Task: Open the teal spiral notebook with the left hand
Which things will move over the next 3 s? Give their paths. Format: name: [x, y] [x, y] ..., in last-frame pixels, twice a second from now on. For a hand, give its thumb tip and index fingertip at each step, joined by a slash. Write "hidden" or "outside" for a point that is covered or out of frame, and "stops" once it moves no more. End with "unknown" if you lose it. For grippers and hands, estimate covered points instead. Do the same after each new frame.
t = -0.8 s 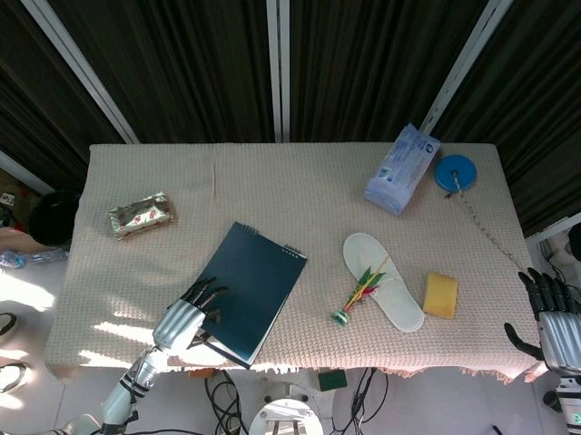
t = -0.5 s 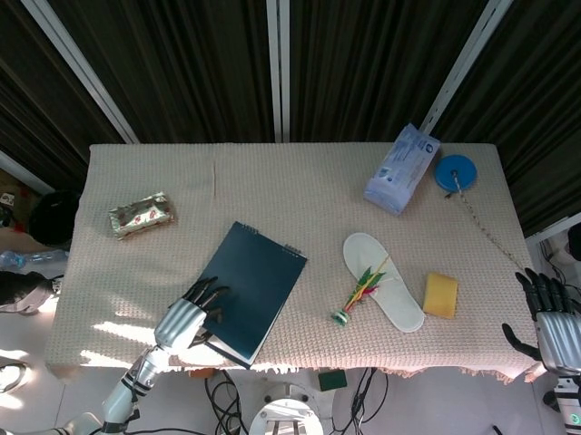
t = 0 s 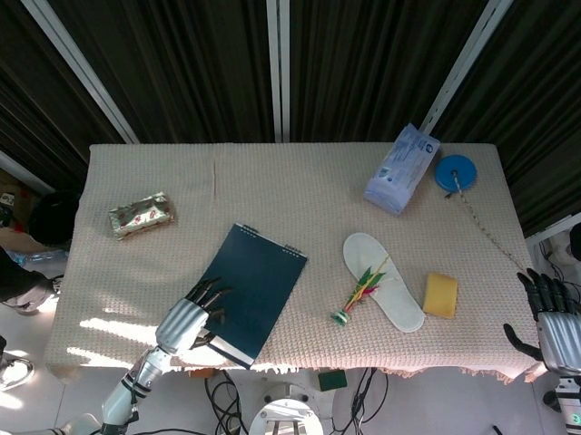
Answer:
teal spiral notebook: [243, 295] [234, 306] [233, 306] [244, 287] [254, 267] stops
left robot hand: [214, 335]/[222, 321] [200, 350]/[210, 334] [235, 280]/[239, 270] [276, 215]/[282, 200] [295, 172]/[300, 155] [287, 199]/[297, 164] [281, 221]/[294, 170]
right robot hand: [506, 324]/[518, 273] [506, 325]/[518, 274] [507, 324]/[520, 272] [515, 320]/[530, 269] stops

